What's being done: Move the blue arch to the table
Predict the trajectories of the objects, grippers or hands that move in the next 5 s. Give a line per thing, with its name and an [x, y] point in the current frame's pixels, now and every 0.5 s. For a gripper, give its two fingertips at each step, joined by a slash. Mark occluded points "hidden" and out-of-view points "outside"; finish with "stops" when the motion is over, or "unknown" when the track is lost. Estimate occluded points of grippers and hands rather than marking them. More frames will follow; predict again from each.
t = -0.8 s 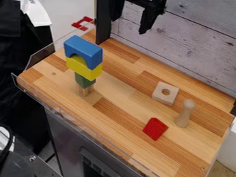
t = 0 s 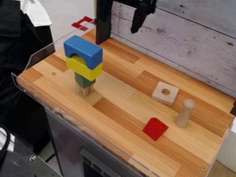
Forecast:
blue arch block: [83, 52] [83, 52] [83, 52] [83, 52] [84, 52] [84, 53] [84, 54] [97, 42] [110, 31] [126, 40] [138, 65]
black robot gripper: [103, 21]/[134, 32] [85, 24]/[119, 27] [78, 40]/[106, 35] [81, 49]/[103, 33] [76, 50]/[97, 34] [76, 54]/[94, 38] [79, 58]/[93, 45] [93, 47]/[107, 35] [106, 36]/[121, 24] [123, 44]/[137, 34] [136, 68]/[148, 59]

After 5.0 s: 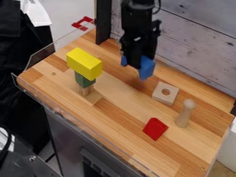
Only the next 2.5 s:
blue arch block: [138, 65] [135, 68] [131, 70] [129, 72] stops
black robot gripper: [136, 68]/[148, 59] [133, 71]/[145, 62] [128, 74]/[140, 65] [124, 77]/[140, 66] [125, 60]/[147, 52] [126, 43]/[153, 38]

